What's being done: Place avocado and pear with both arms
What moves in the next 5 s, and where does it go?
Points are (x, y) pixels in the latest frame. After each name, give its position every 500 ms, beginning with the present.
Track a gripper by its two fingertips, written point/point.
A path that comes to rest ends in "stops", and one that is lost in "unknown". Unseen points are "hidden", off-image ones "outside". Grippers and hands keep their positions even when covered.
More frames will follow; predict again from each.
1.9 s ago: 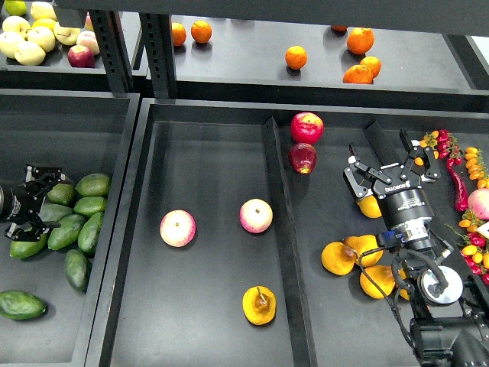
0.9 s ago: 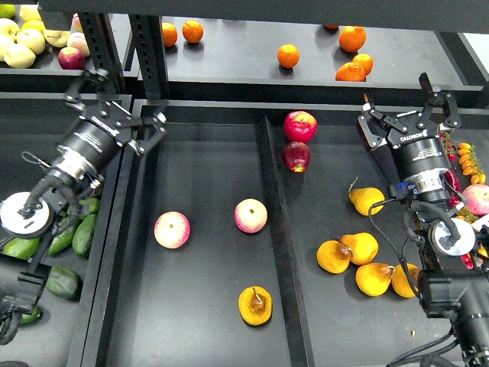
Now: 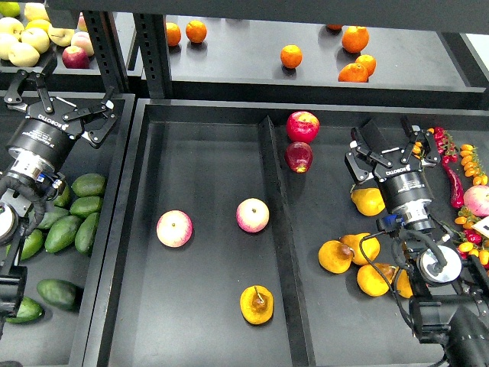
robot's left gripper: (63, 64)/(114, 91) (64, 63)/(115, 91) (75, 86)/(123, 112) (82, 101)/(129, 127) (85, 110)/(131, 135) (82, 118)/(128, 142) (83, 122)/(128, 146) stops
robot's right gripper: (399, 126)/(354, 136) (405, 111)/(358, 121) (407, 112)/(360, 121) (408, 113)/(361, 123) (401, 119)/(356, 129) (339, 140)/(300, 161) (300, 177)/(289, 220) (275, 243)/(289, 284) (274, 266)/(296, 301) (259, 274)/(280, 309) (257, 276)/(276, 311)

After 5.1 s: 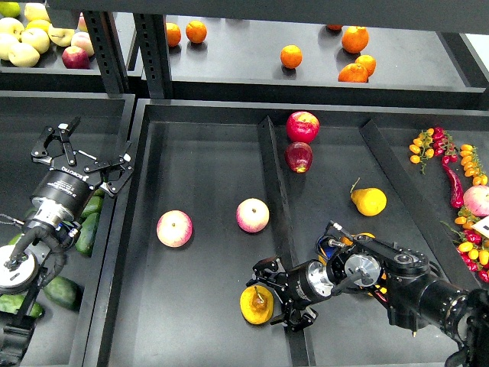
yellow pear: (257, 305) (256, 305) (262, 297) (282, 276) (301, 255) (323, 266) (332, 296) (332, 300) (335, 300) stops
robot's right gripper: (256, 276)/(276, 311) (257, 291)/(264, 303) (266, 303)/(266, 304) (262, 267)/(262, 267) (279, 239)/(279, 239) (340, 271)/(341, 272) (345, 295)/(346, 301) (339, 270)/(344, 309) (362, 203)/(353, 243) (384, 138)/(352, 169) (339, 121)/(303, 147)

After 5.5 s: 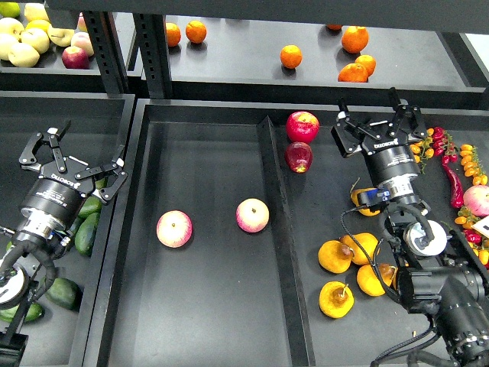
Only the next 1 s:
robot's left gripper: (76, 124)/(124, 149) (77, 137)/(124, 161) (98, 159)/(142, 185)
robot's right gripper: (393, 99)/(348, 106) (382, 137)/(338, 150) (375, 167)/(331, 181)

